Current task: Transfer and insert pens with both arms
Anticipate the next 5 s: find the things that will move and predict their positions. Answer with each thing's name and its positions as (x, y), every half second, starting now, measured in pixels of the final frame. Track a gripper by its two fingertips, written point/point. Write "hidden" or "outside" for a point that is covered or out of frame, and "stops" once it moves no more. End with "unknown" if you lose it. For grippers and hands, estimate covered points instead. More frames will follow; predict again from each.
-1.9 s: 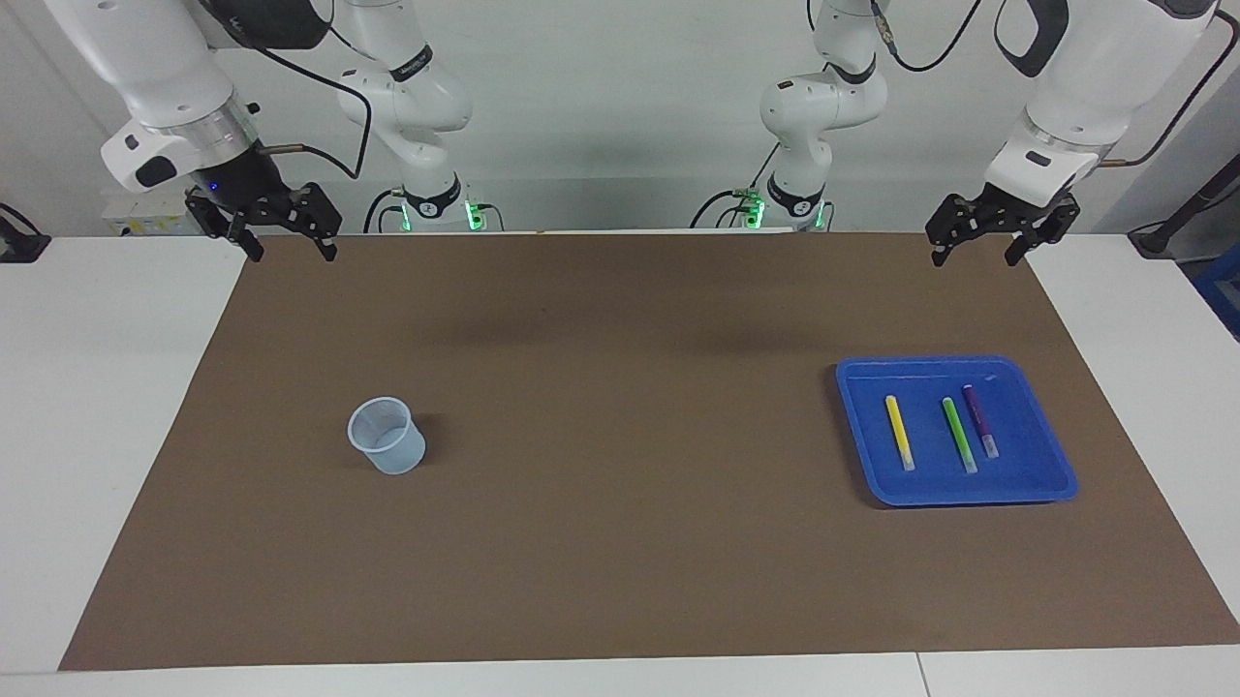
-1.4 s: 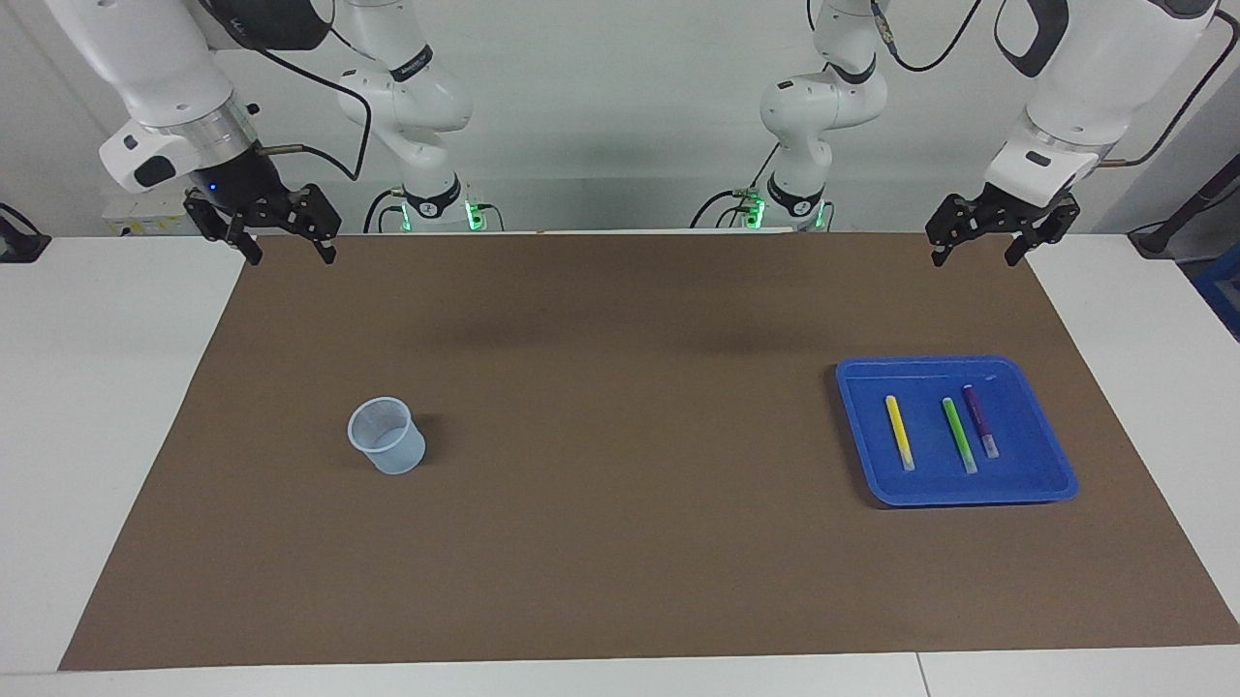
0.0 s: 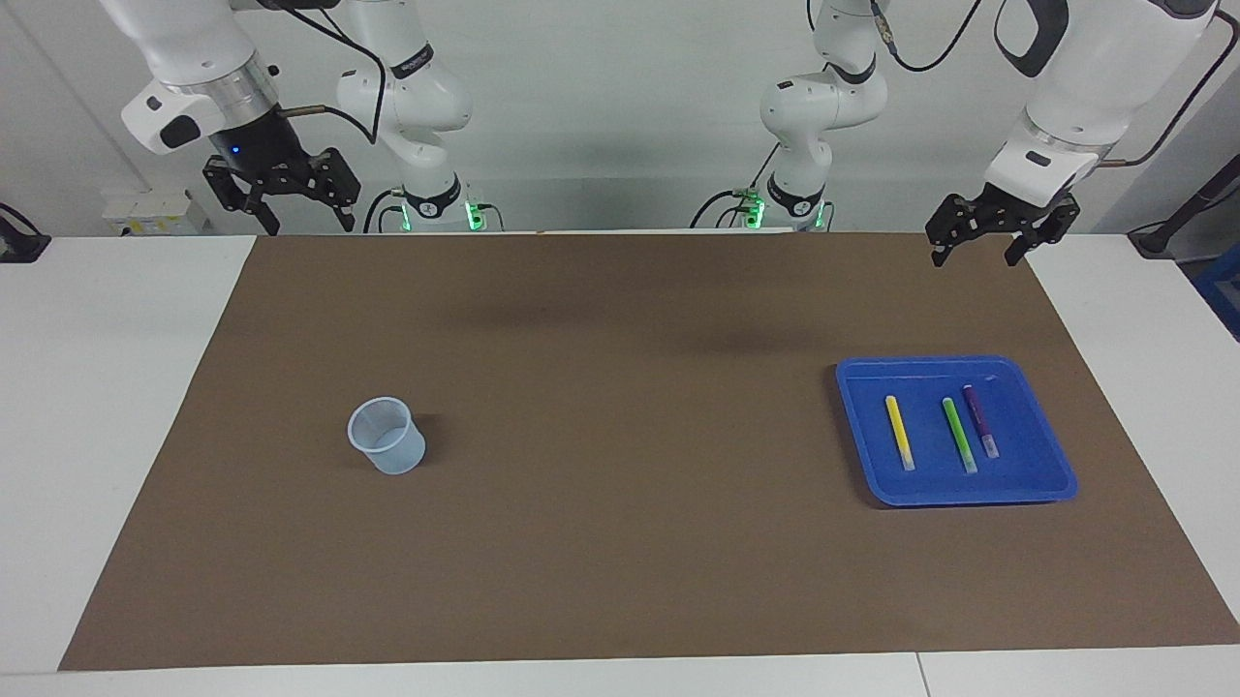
robot's left gripper: (940, 261)/(1008, 259) (940, 261)/(1008, 259) (946, 259)/(1014, 257) (918, 258)/(982, 258) (901, 290)/(960, 290) (901, 326)/(956, 325) (900, 367)/(953, 367) (909, 417)/(960, 416) (904, 436)/(949, 435) (897, 437)/(937, 437) (892, 436)/(928, 436)
robot's right gripper: (277, 230)/(348, 227) (278, 231)/(348, 223) (296, 225)/(367, 212) (304, 228)/(371, 214) (305, 230)/(371, 217) (344, 236)/(410, 228) (378, 252)/(439, 248) (467, 259)/(527, 256) (518, 277)/(578, 271) (549, 283)/(608, 276) (571, 282)/(628, 272)

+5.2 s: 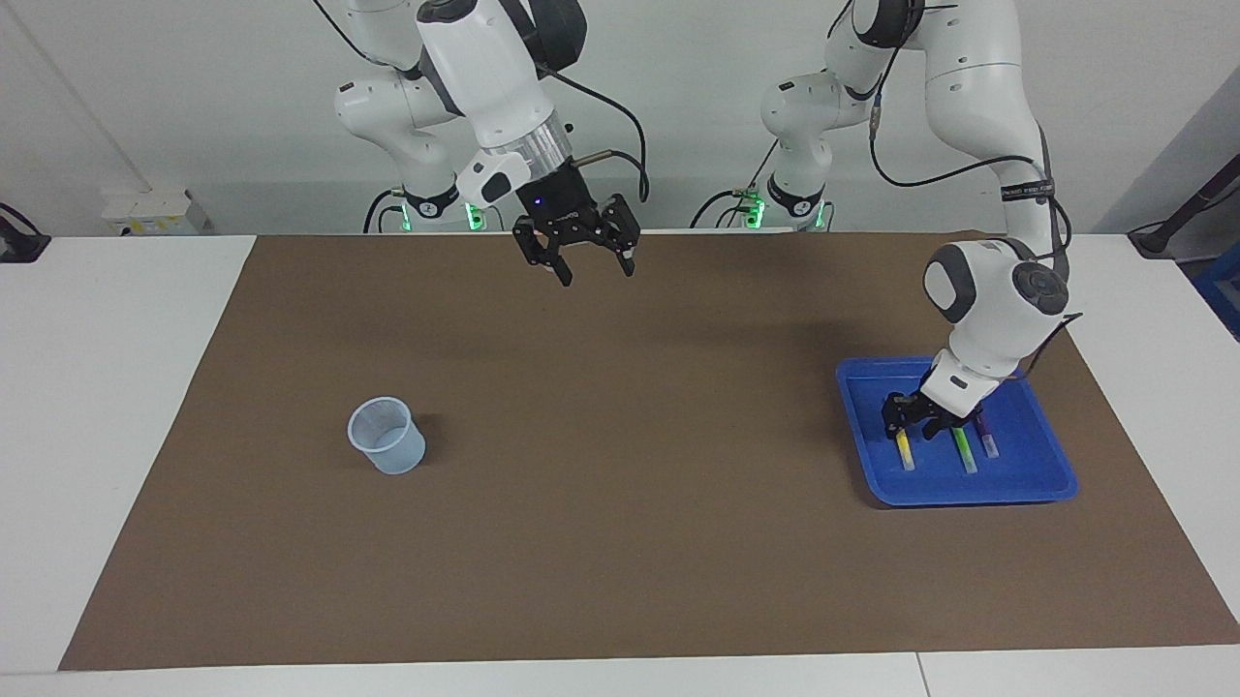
yellow pen: (899, 432) (900, 432) (901, 432) (902, 431) (902, 419) (896, 392) (832, 383) (751, 372) (719, 360) (698, 352) (678, 345)
robot's left gripper: (891, 437)/(923, 438) (889, 439)/(918, 440) (892, 441)/(915, 442) (899, 438)/(908, 438) (913, 416)/(922, 417) (887, 400)/(895, 398) (804, 394)/(808, 388) (745, 384)/(747, 376) (722, 374)/(723, 366) (696, 361)/(697, 353) (682, 359)/(683, 351)
robot's right gripper: (581, 285)/(625, 277) (585, 289)/(628, 281) (609, 304)/(654, 295) (617, 302)/(667, 291) (628, 294)/(676, 282) (635, 294)/(680, 283) (640, 294)/(682, 287) (667, 287)/(707, 280) (654, 309)/(693, 304) (636, 321)/(672, 318) (638, 322)/(672, 319)

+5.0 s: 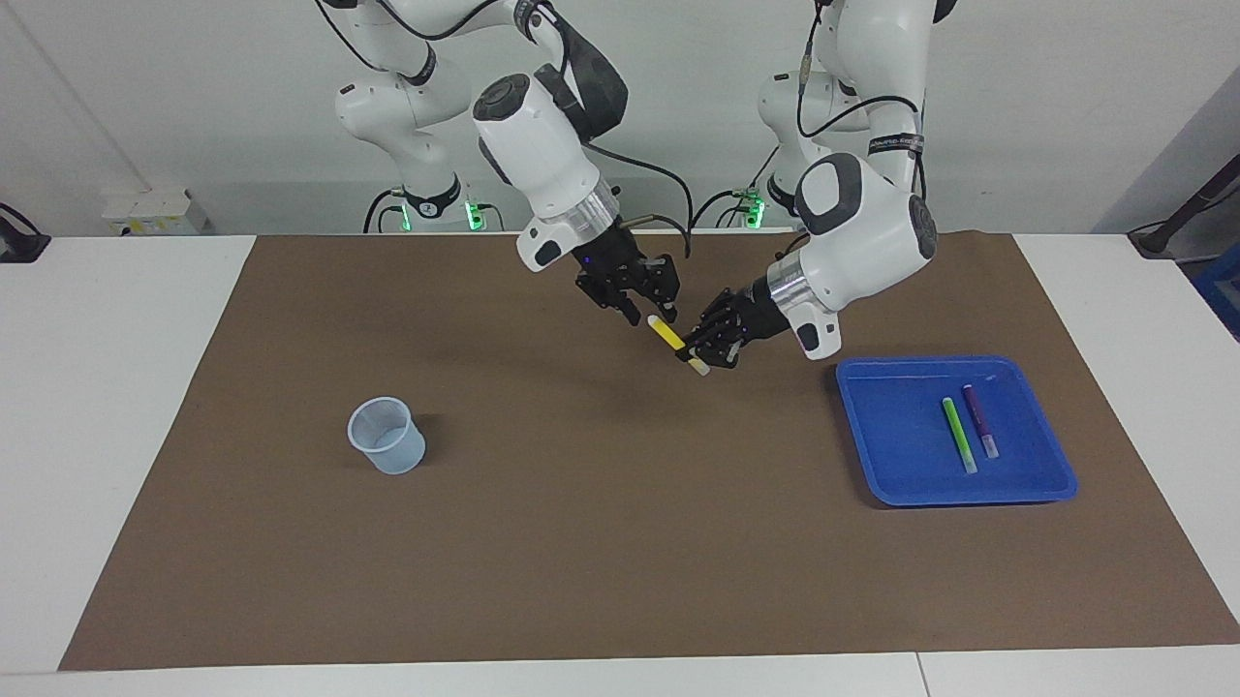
yellow pen: (676, 345) (673, 343) (670, 343) (670, 343) (652, 341) (594, 334) (532, 326) (447, 306) (394, 341) (377, 372) (376, 389)
robot's left gripper: (681, 359)/(682, 351) (676, 358)/(677, 349) (676, 358)/(676, 349) (675, 358)/(675, 349) (673, 360)/(674, 350) (693, 375)/(696, 332) (721, 383)/(732, 343) (788, 388)/(811, 359) (846, 389)/(888, 376) (889, 390)/(936, 385) (931, 393)/(983, 388)
robot's right gripper: (639, 322)/(672, 319) (644, 324)/(670, 322) (644, 327)/(666, 326) (651, 327)/(662, 325) (647, 329)/(659, 328) (616, 340)/(627, 339) (506, 301)/(518, 300) (429, 289)/(442, 287) (376, 327)/(390, 325) (362, 360)/(376, 358) (362, 381)/(376, 379)

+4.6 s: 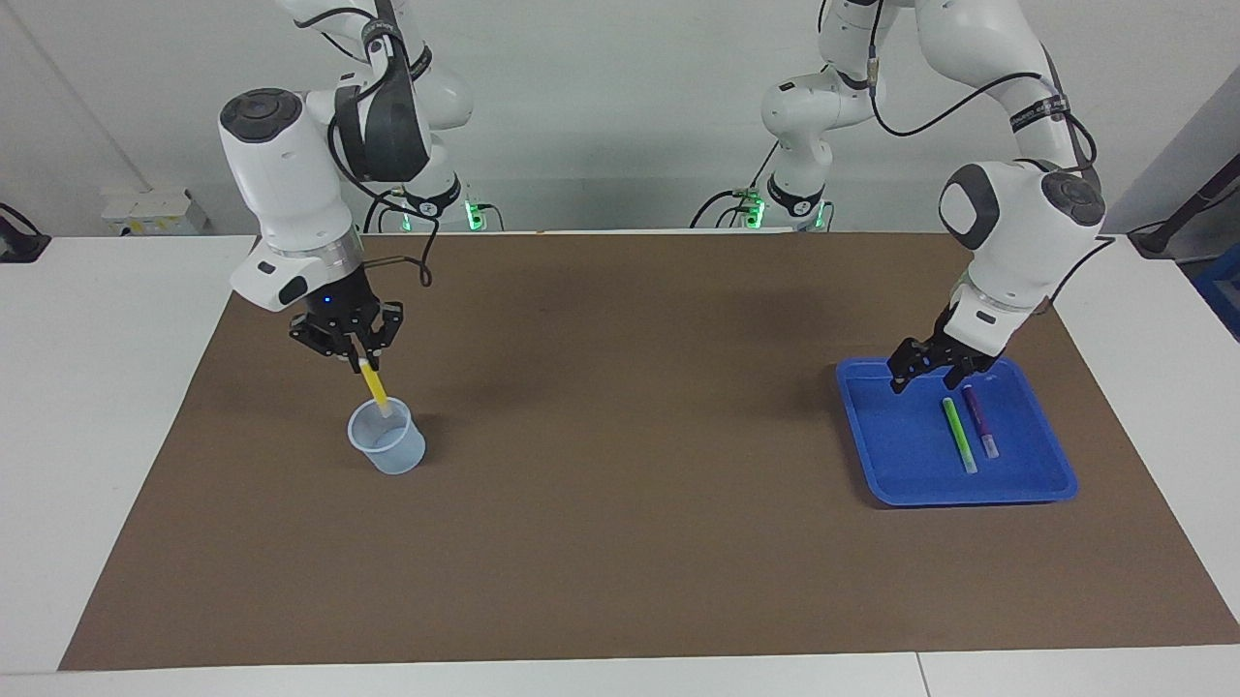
yellow pen: (372, 381) (377, 391) (382, 404) (385, 422) (387, 426) (387, 428) (383, 429) (374, 432) (374, 435) (382, 439) (384, 437)
green pen: (959, 434) (959, 434) (959, 434) (959, 434) (959, 434) (959, 434) (959, 434) (959, 434) (958, 434) (951, 431) (923, 409)
robot's left gripper: (899, 390)/(948, 386) (938, 399)/(990, 395) (951, 419)/(1002, 417) (956, 437)/(1006, 436) (957, 451)/(1007, 451) (957, 456)/(1005, 457) (955, 459)/(999, 460) (951, 449)/(993, 450) (946, 448)/(978, 449) (954, 447)/(964, 447) (948, 432)/(957, 432)
robot's right gripper: (360, 369)/(374, 367) (366, 383)/(379, 381) (364, 392)/(377, 390) (368, 406)/(381, 404) (372, 410)/(384, 408) (373, 414)/(386, 412) (350, 414)/(407, 404) (345, 413)/(407, 402) (320, 368)/(390, 359) (345, 274)/(419, 261) (356, 259)/(427, 246)

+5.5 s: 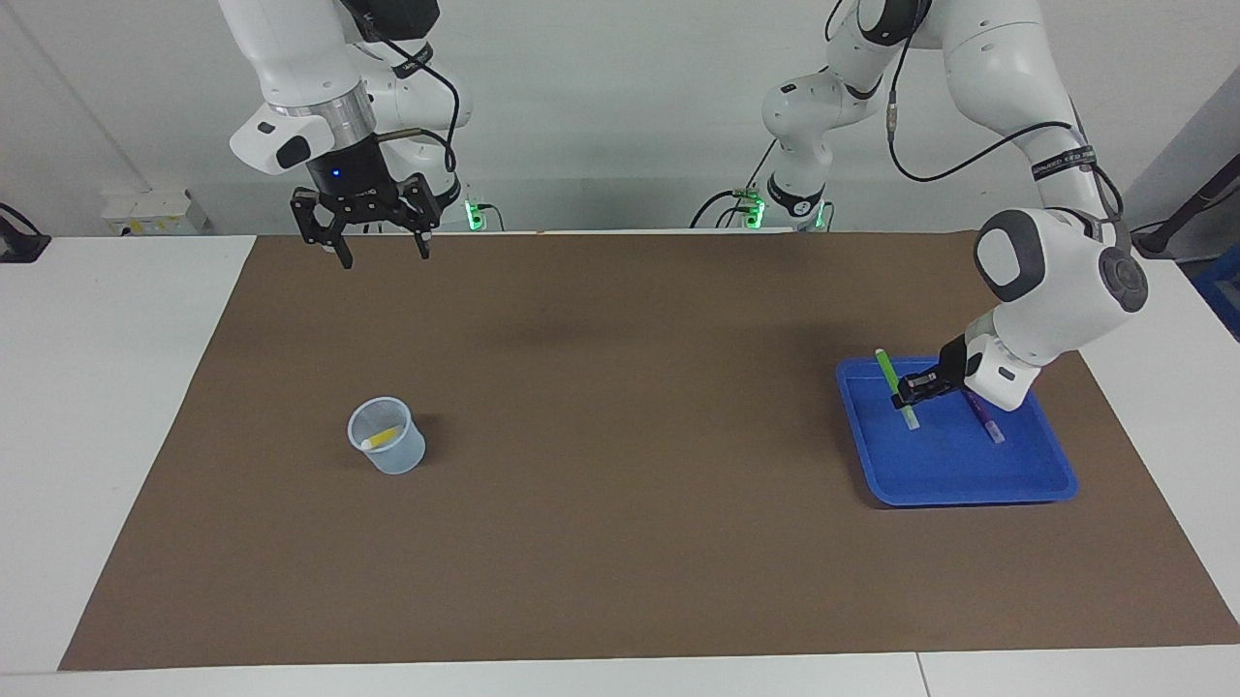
green pen: (897, 389) (808, 373) (736, 368) (681, 366) (659, 363) (637, 360) (624, 357) (625, 356) (623, 359) (586, 367) (492, 368)
robot's left gripper: (899, 405)/(907, 403) (809, 390)/(814, 385) (746, 387)/(749, 380) (687, 383)/(687, 375) (640, 376)/(641, 367) (633, 374)/(633, 365) (635, 376)/(635, 366) (635, 377)/(635, 366) (647, 389)/(645, 339) (661, 384)/(666, 339) (707, 387)/(732, 354)
robot's right gripper: (352, 264)/(423, 255) (402, 266)/(465, 260) (488, 285)/(549, 272) (557, 313)/(616, 298) (577, 337)/(630, 324) (589, 349)/(636, 335) (600, 351)/(621, 345) (607, 350)/(619, 346) (607, 350)/(618, 346) (567, 362)/(580, 358) (458, 355)/(471, 350)

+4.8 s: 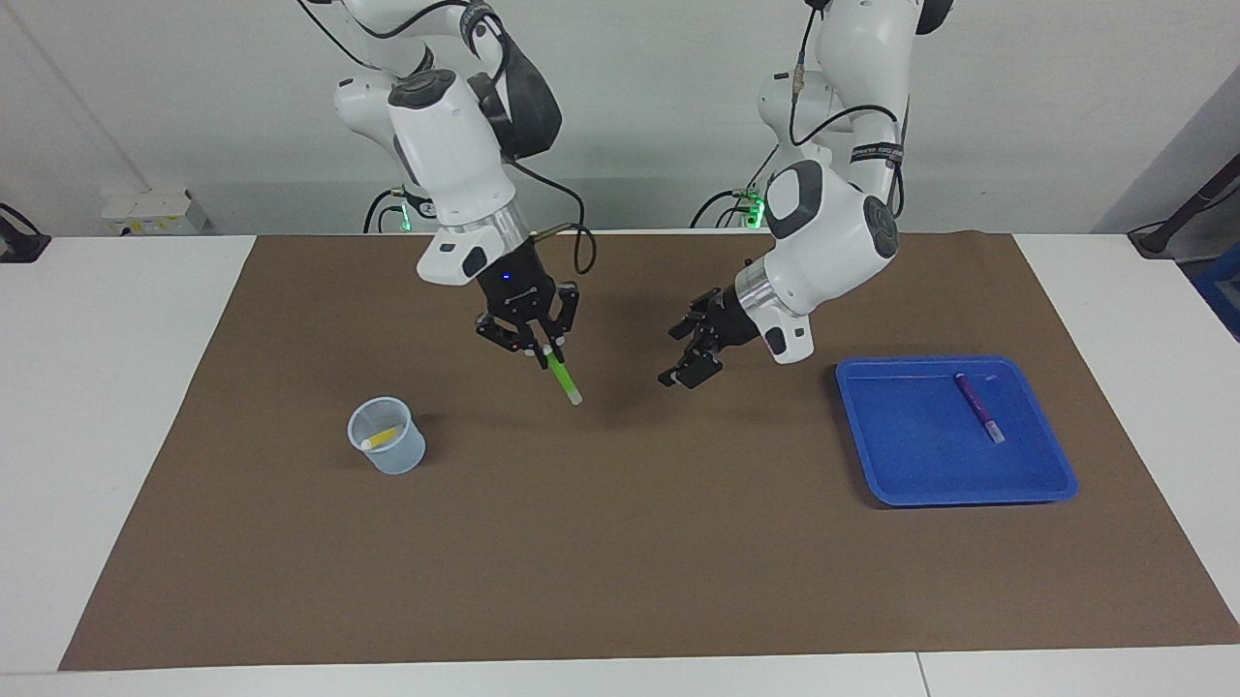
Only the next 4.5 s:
green pen: (560, 372) (412, 363) (360, 368) (355, 377) (356, 388) (363, 397) (370, 406) (379, 413) (384, 420) (380, 424)
robot's left gripper: (677, 385)/(690, 346) (753, 391)/(783, 364) (794, 390)/(825, 366) (798, 385)/(841, 372) (849, 398)/(903, 392) (916, 419)/(972, 417) (965, 417)/(1017, 413) (964, 411)/(1012, 406) (960, 413)/(1002, 408) (965, 413)/(996, 409)
robot's right gripper: (507, 365)/(519, 360) (388, 350)/(402, 345) (341, 358)/(355, 354) (334, 368)/(347, 364) (336, 377)/(349, 373) (341, 388)/(354, 384) (351, 394)/(364, 390) (355, 395)/(368, 391) (343, 397)/(382, 384) (351, 392)/(411, 370)

